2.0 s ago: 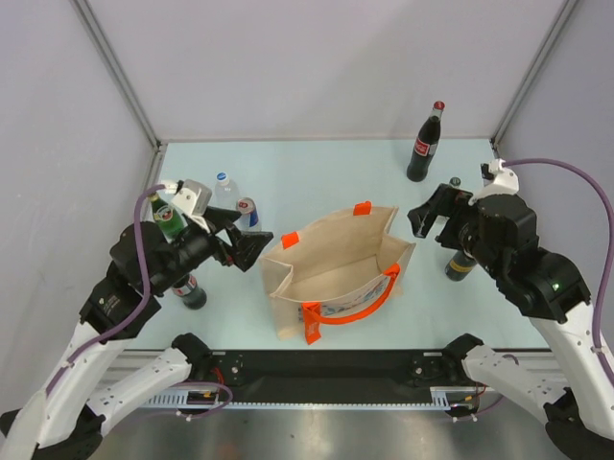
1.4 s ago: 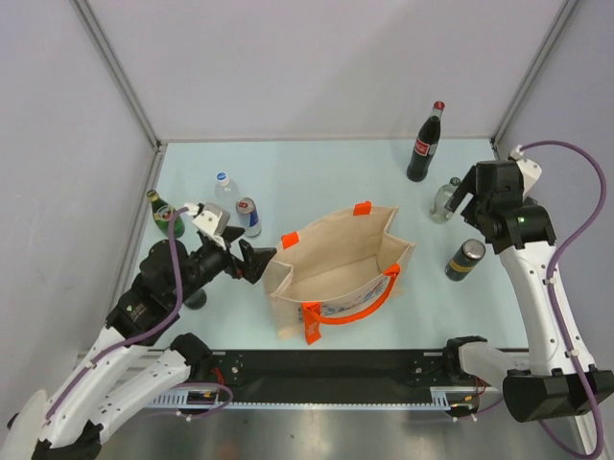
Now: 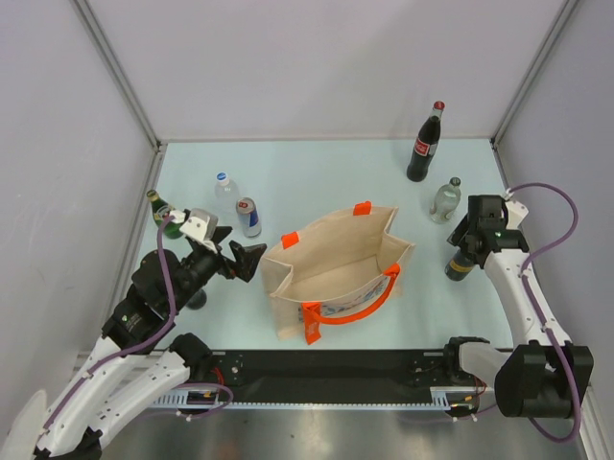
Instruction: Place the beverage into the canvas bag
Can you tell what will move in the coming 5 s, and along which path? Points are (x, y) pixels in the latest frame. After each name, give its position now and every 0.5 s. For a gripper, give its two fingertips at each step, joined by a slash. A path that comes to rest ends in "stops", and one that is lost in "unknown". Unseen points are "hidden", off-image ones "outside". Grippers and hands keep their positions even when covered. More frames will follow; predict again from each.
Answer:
black and yellow can: (464, 260) (462, 260) (455, 231) (420, 191) (357, 209) (359, 223) (360, 232) (360, 243) (368, 252) stops
robot's right gripper: (462, 243)/(488, 261) (465, 248)/(485, 261) (456, 219)/(480, 228) (428, 167)/(454, 169) (354, 199)/(377, 192) (355, 212)/(379, 204) (349, 222)/(372, 211) (348, 236)/(369, 226) (356, 245)/(376, 236) (359, 244)/(379, 237) (360, 237)/(382, 231)

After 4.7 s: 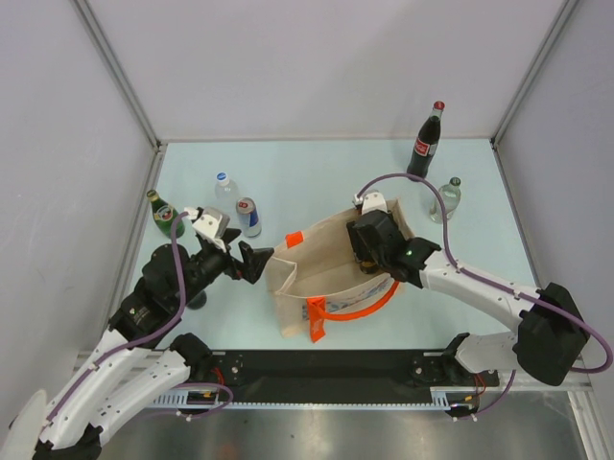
clear glass bottle: (445, 201) (445, 201) (445, 201) hidden hidden (445, 201) (445, 201) (445, 201) (445, 201) (445, 201) (432, 209)
robot's right gripper: (360, 244)/(380, 238) (360, 230)/(384, 224) (357, 214)/(383, 208) (360, 190)/(386, 186) (433, 153)/(457, 159) (438, 130)/(461, 137) (444, 166)/(472, 176) (437, 184)/(466, 193) (435, 192)/(463, 199) (436, 193)/(461, 199) (433, 198)/(456, 202)

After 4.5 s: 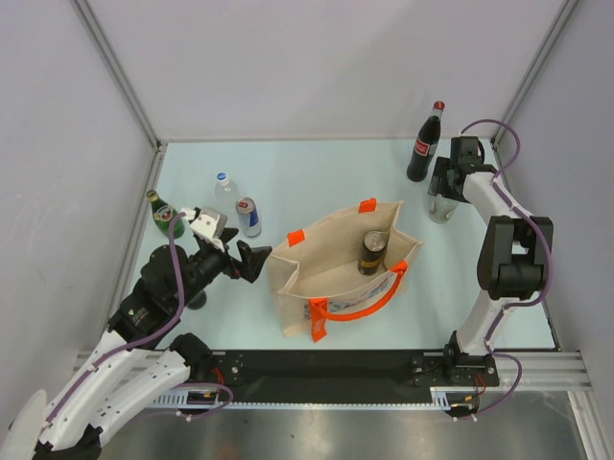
clear glass bottle: (445, 201) (432, 210) (421, 217) (426, 206) (422, 179) (401, 170) (376, 195) (353, 230) (349, 239) (345, 247) (342, 251)
robot's right gripper: (437, 193)/(460, 198) (432, 199)/(454, 203) (410, 213)/(433, 214) (417, 208)/(441, 209) (414, 173)/(441, 172) (386, 146)/(418, 139) (374, 183)/(402, 173) (345, 224)/(367, 213) (339, 241)/(359, 228) (338, 245)/(357, 232) (333, 250)/(352, 237)

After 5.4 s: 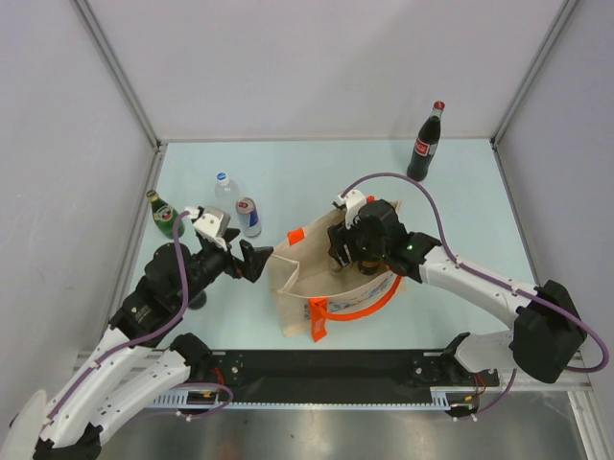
clear glass bottle: (340, 254) (334, 258) (333, 261) (333, 262) (337, 261) (335, 261) (333, 263) stops
robot's right gripper: (331, 250)/(350, 237) (322, 258)/(339, 244) (323, 257)/(340, 243) (324, 256)/(342, 242) (329, 256)/(348, 242) (321, 256)/(339, 242) (318, 257)/(338, 241) (312, 237)/(335, 221) (328, 207)/(355, 193) (408, 148)/(438, 150) (422, 122)/(449, 125)

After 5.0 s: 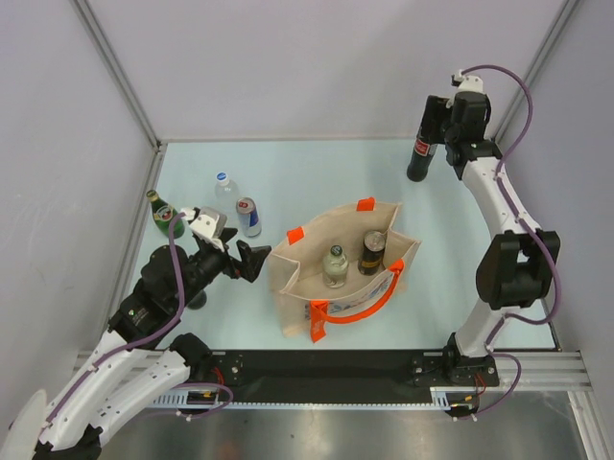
cola bottle with red cap: (425, 145) (425, 145) (424, 145) (433, 157) (442, 178) (449, 201) (453, 206) stops
robot's right gripper: (423, 124)/(450, 127) (418, 112)/(442, 113) (429, 114)/(439, 114) (434, 127)/(445, 127) (446, 155)/(457, 155) (452, 168)/(462, 169) (457, 177)/(478, 180) (449, 190)/(479, 195) (442, 193)/(473, 198) (446, 196)/(469, 199) (445, 201)/(468, 203)

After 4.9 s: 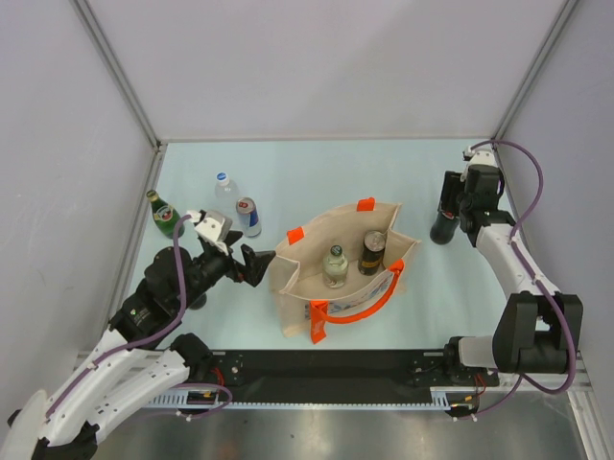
cola bottle with red cap: (452, 208) (447, 210) (435, 168) (407, 144) (387, 167) (359, 203) (326, 238) (314, 242) (304, 248) (299, 259) (299, 271)
robot's left gripper: (244, 233)/(274, 251) (241, 233)/(272, 249) (242, 233)/(273, 250) (241, 232)/(273, 249) (241, 232)/(272, 248) (241, 232)/(273, 248) (241, 232)/(273, 248) (239, 231)/(271, 247) (227, 230)/(261, 241) (222, 231)/(257, 240) (221, 232)/(256, 240)
robot's right gripper: (446, 198)/(469, 200) (439, 200)/(463, 200) (426, 160)/(453, 155) (395, 140)/(422, 130) (376, 164)/(399, 152) (355, 195)/(374, 182) (315, 240)/(328, 221) (304, 245)/(317, 226) (293, 251)/(304, 232) (288, 265)/(296, 244) (290, 281)/(295, 259)

